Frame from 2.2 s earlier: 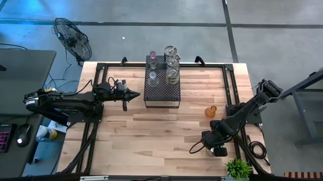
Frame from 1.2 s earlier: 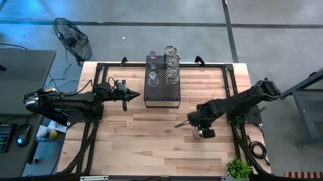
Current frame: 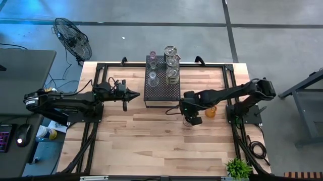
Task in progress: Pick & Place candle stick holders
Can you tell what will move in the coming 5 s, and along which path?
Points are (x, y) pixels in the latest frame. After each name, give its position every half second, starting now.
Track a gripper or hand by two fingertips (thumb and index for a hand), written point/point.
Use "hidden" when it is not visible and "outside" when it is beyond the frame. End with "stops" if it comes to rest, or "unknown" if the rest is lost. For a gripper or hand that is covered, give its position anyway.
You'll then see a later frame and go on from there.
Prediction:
pink-tinted clear glass holder: (187, 119) hidden hidden hidden hidden (187, 119) (187, 119) (187, 119) (188, 119) (183, 113) (178, 101)
robot's right gripper: (187, 113)/(187, 110) (182, 122)/(182, 121) (171, 126)/(171, 125) (180, 137)/(180, 137) (197, 125)/(197, 125) (198, 119)/(198, 119) (197, 112)/(199, 108) (192, 113)/(194, 111) (192, 112)/(192, 112) (189, 107)/(189, 107) (183, 88)/(183, 88)

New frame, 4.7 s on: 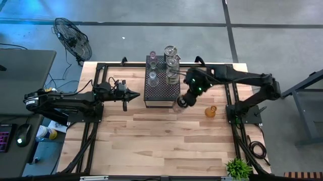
pink-tinted clear glass holder: (180, 104) (176, 97) (174, 93) stops
amber glass candlestick holder: (210, 112) (210, 112) (210, 112) (210, 112) (210, 112) (210, 112) hidden hidden hidden hidden (191, 122)
robot's right gripper: (186, 97)/(186, 97) (180, 87)/(180, 87) (179, 85)/(179, 85) (176, 84)/(177, 83) (176, 83)/(177, 81) (196, 97)/(196, 97) (210, 109)/(210, 108) (211, 112)/(213, 108) (214, 112)/(215, 109) (207, 110)/(208, 110) (185, 124)/(185, 123)

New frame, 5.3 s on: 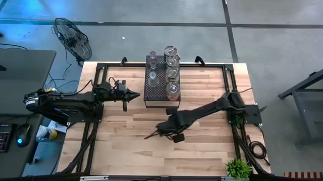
amber glass candlestick holder: hidden hidden hidden hidden (164, 120) (164, 120) (164, 120) (164, 120) (163, 119) (161, 117) (156, 103)
robot's left gripper: (140, 94)/(140, 94) (140, 95)/(140, 95) (140, 95)/(140, 95) (140, 95)/(140, 95) (141, 99)/(141, 99) (145, 104)/(145, 104) (153, 112)/(154, 113) (165, 116)/(165, 121) (165, 117)/(165, 121) (161, 117)/(161, 118) (153, 99)/(153, 99)
robot's right gripper: (174, 125)/(173, 124) (167, 119)/(166, 118) (165, 122)/(163, 117) (170, 124)/(170, 123) (182, 115)/(182, 115) (191, 93)/(191, 93) stops

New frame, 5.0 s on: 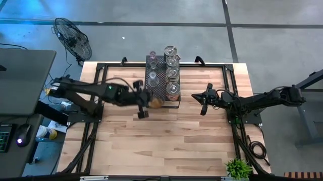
amber glass candlestick holder: (156, 103) (155, 93) (155, 92) stops
robot's left gripper: (153, 99)/(153, 99) (152, 86)/(152, 86) (152, 87)/(152, 87) (152, 87)/(153, 89) (154, 86)/(155, 88) (149, 88)/(150, 91) (137, 97)/(137, 97) (131, 97)/(131, 97) (127, 99)/(127, 99) (128, 97)/(128, 98) (128, 95)/(128, 95)
robot's right gripper: (191, 95)/(191, 95) (191, 95)/(191, 95) (191, 96)/(191, 96) (191, 96)/(191, 96) (191, 96)/(191, 96) (191, 97)/(191, 97) (192, 98)/(192, 98) (198, 96)/(198, 96) (202, 93)/(202, 93) (203, 90)/(203, 90) (204, 88)/(204, 88)

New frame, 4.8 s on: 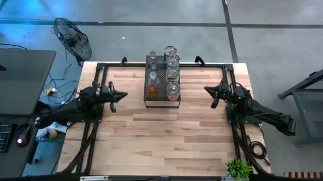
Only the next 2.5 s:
human hand: outside outside (24, 145)/(17, 132) (24, 143)/(21, 132) (26, 143)/(23, 131) (27, 143)/(24, 130)

